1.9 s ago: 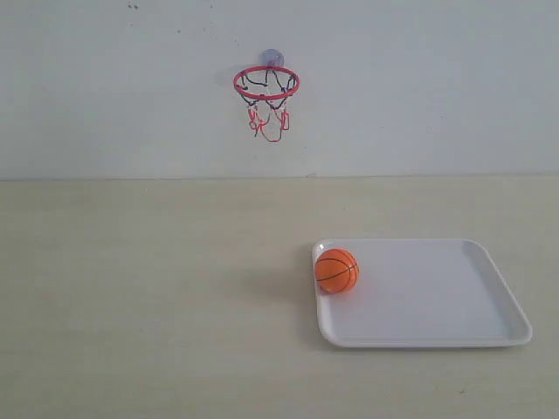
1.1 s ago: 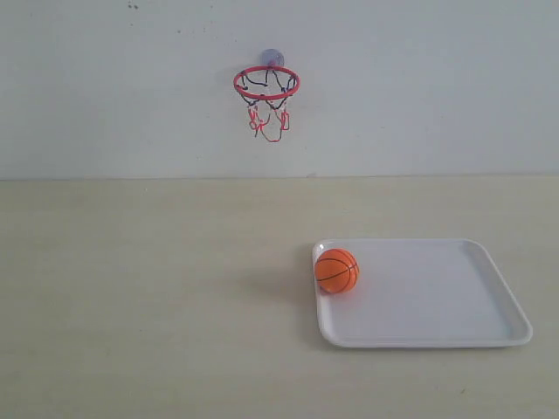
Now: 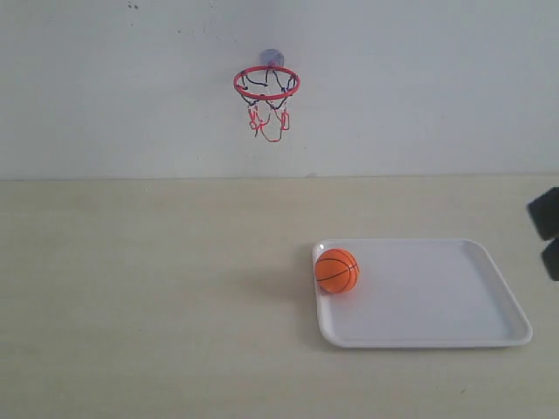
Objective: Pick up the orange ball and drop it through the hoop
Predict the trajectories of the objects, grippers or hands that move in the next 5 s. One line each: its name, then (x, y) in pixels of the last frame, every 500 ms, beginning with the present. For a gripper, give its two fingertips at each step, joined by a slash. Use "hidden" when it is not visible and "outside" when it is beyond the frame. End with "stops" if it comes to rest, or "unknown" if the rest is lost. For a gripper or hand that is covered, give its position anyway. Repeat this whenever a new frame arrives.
small orange basketball: (336, 271) (336, 271) (336, 271) (336, 271) (336, 271) (336, 269) (331, 234) (313, 102) (293, 64) (284, 50) (278, 53)
robot's right gripper: (555, 260)/(557, 260) (384, 293)/(454, 297) (315, 242)/(374, 251) (304, 256)/(361, 266) (304, 258)/(360, 268) (310, 272)/(356, 281) (308, 232)/(347, 239) (293, 66)/(332, 83) (270, 49)/(303, 72) (268, 30)/(299, 56) (259, 37)/(289, 62)

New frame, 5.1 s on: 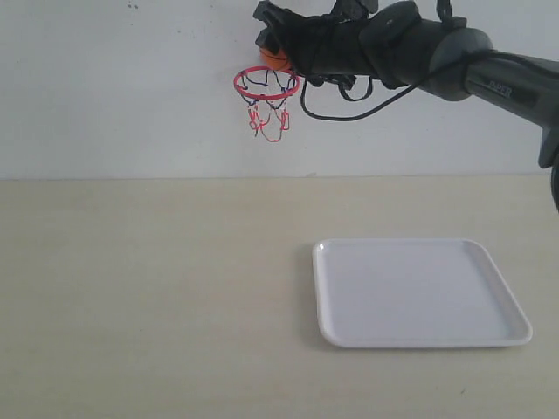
small orange basketball: (277, 54) (277, 50) (268, 102) (256, 162) (221, 182) (209, 195) (219, 198) (243, 200) (242, 199) (234, 199) (232, 200)
robot's right gripper: (260, 37)/(290, 61) (261, 32)/(291, 56) (256, 27)/(298, 57) (249, 37)/(291, 66) (323, 164)/(324, 165) (351, 311)/(351, 311) outside outside outside outside outside

